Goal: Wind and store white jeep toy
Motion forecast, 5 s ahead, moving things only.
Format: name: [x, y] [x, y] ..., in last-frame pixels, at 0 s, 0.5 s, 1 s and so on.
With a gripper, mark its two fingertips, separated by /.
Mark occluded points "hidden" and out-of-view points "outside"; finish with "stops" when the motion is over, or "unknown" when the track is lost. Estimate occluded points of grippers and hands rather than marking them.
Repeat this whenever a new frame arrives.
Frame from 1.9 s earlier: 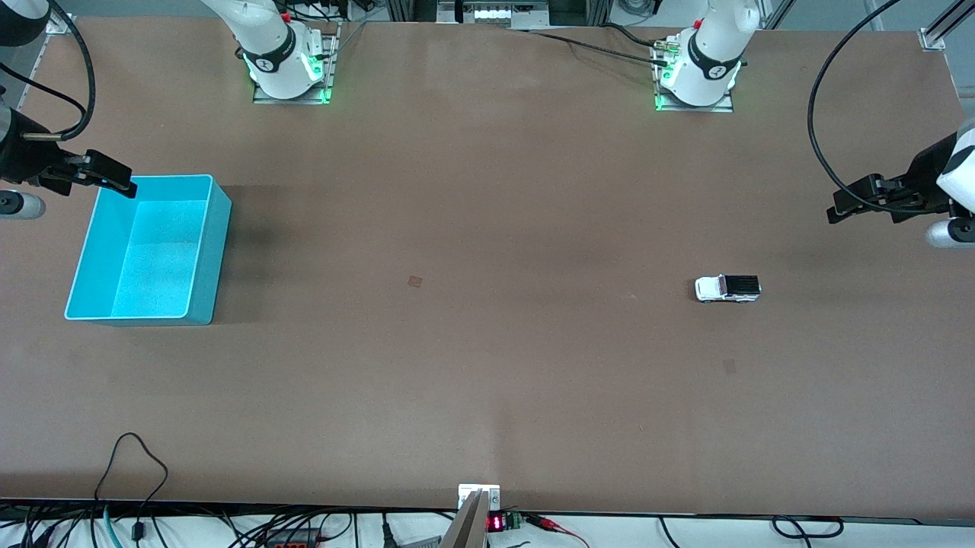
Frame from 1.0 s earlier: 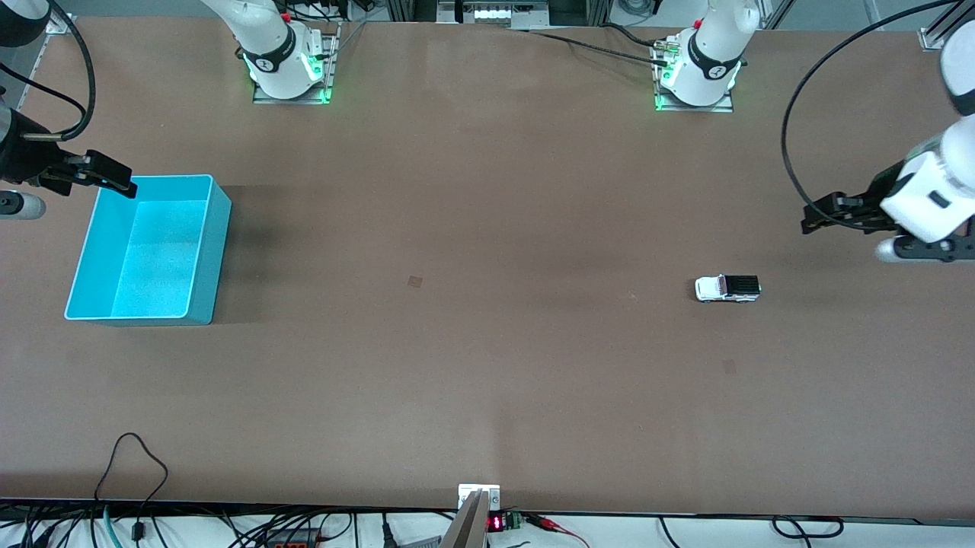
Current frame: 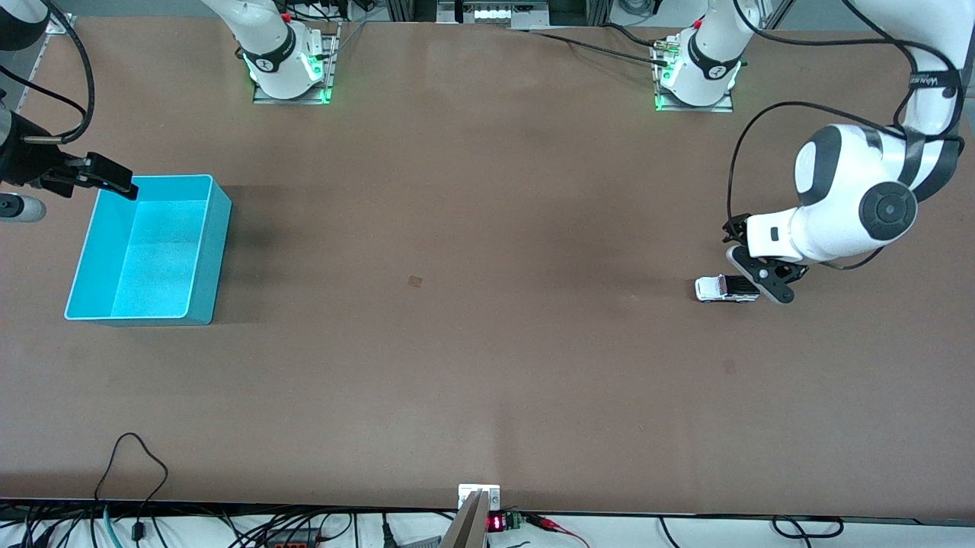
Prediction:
robot's left gripper: [728, 239]/[761, 269] [740, 261]/[758, 300] [743, 267]/[753, 306] [734, 265]/[740, 304] [732, 264]/[736, 303] [731, 266]/[734, 297] [733, 276]/[735, 297] [735, 275]/[737, 295] stops

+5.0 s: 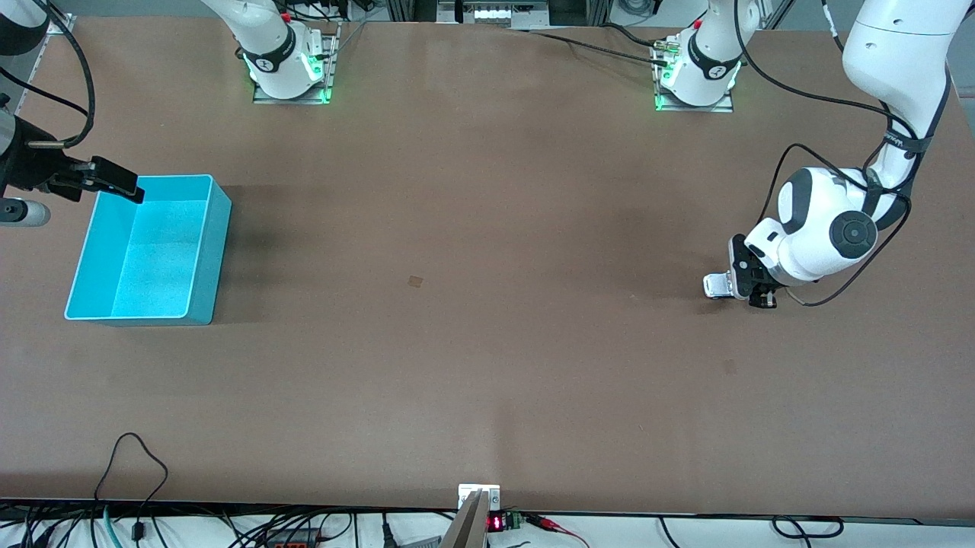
white jeep toy: [736, 285] [745, 285] [763, 282] [780, 280] [797, 280] [808, 279] [812, 279] [794, 277] [739, 275] [661, 271] [563, 266]
robot's left gripper: [741, 273]/[744, 294] [750, 273]/[753, 293] [766, 271]/[768, 292] [786, 270]/[788, 291] [804, 270]/[806, 290] [814, 269]/[816, 290] [819, 269]/[820, 290] [812, 257]/[812, 290] [837, 250]/[834, 293] [791, 272]/[788, 317] [740, 273]/[749, 321]

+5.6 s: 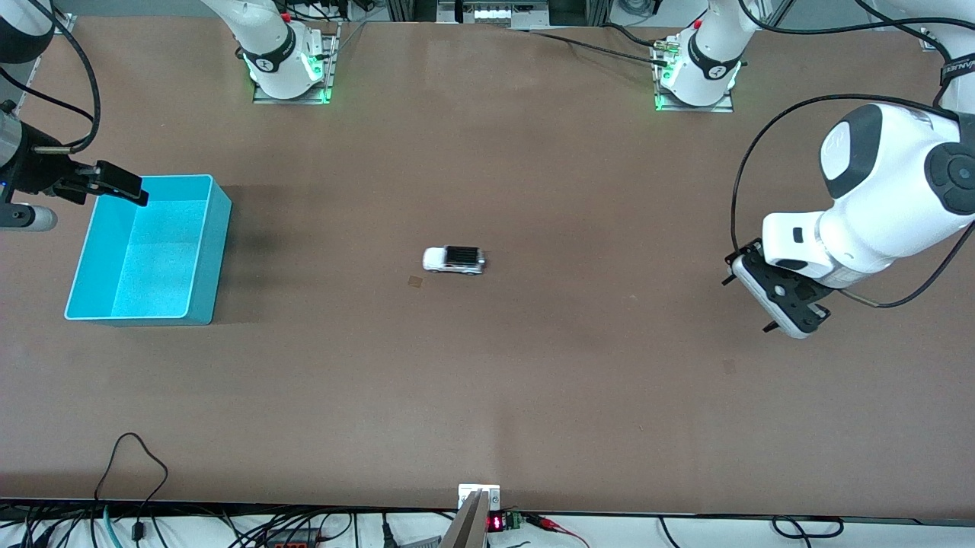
white jeep toy: [454, 260] [362, 254] [295, 250] [278, 249] [268, 248] stops
robot's left gripper: [729, 283]/[766, 325] [755, 302]/[810, 326] [797, 268]/[855, 269] [828, 248]/[888, 245] [834, 237]/[894, 235] [842, 232]/[903, 230] [845, 223]/[907, 221] stops
robot's right gripper: [86, 198]/[143, 200] [94, 202]/[149, 204] [104, 205]/[158, 207] [109, 200]/[163, 201] [152, 207]/[203, 205] [179, 221]/[225, 208] [212, 216]/[251, 191] [223, 235]/[248, 200] [242, 251]/[259, 213] [262, 255]/[275, 219] [265, 258]/[276, 222]

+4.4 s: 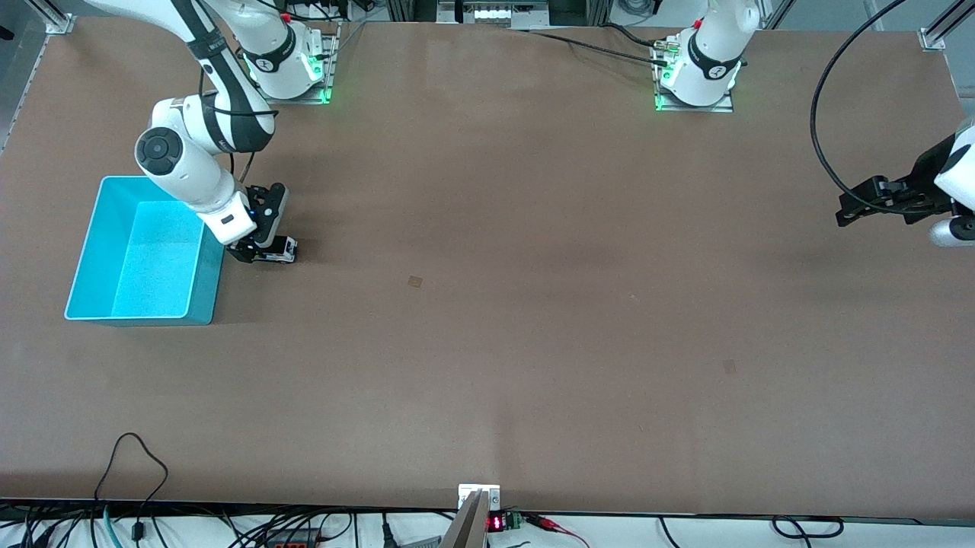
white jeep toy: [268, 248] [268, 248] [268, 248] [268, 248] [268, 248] [258, 247] [221, 248] [171, 248] [154, 237] [161, 234] [174, 239]
robot's left gripper: [841, 220]/[902, 218] [841, 220]/[902, 218] [841, 220]/[902, 219] [836, 221]/[895, 220] [835, 222]/[895, 221] [830, 222]/[889, 222] [828, 222]/[888, 221] [828, 221]/[888, 221] [828, 221]/[888, 221] [825, 220]/[885, 220] [818, 219]/[878, 220]
robot's right gripper: [261, 255]/[274, 218] [265, 258]/[276, 221] [263, 259]/[274, 223] [267, 262]/[278, 227] [270, 258]/[277, 238] [262, 258]/[269, 239] [210, 253]/[227, 236] [153, 256]/[178, 243] [138, 235]/[164, 233] [142, 233]/[166, 235] [161, 240]/[183, 242]

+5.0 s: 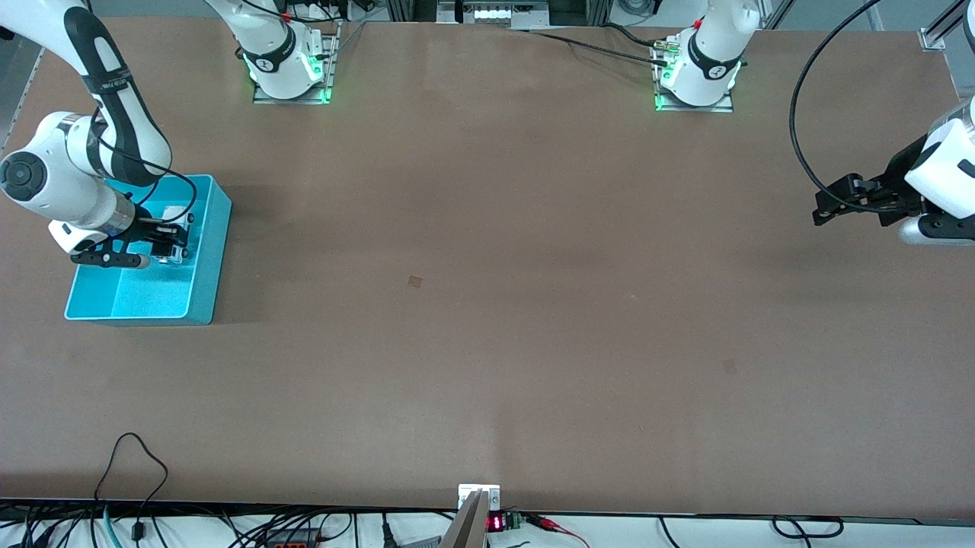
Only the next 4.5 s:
robot's right gripper: [161, 240]/[182, 242] [161, 242]/[182, 243] [162, 243]/[183, 244] [144, 245]/[180, 245] [105, 247]/[149, 247] [69, 225]/[119, 224] [15, 197]/[77, 196] [25, 185]/[85, 184] [61, 195]/[117, 190] [65, 194]/[121, 190]

